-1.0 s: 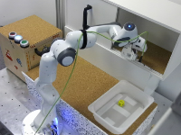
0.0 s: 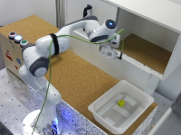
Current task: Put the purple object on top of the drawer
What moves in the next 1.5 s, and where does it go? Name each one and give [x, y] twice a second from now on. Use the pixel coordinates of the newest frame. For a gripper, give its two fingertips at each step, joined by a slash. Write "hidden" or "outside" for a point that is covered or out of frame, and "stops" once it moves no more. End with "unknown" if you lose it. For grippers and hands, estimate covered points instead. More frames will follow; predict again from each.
small purple cube: [102, 48] [77, 46] [56, 40] hidden
gripper: [106, 46]/[102, 45] [81, 43]/[77, 43] [61, 38]/[57, 38] [47, 30]/[43, 31]

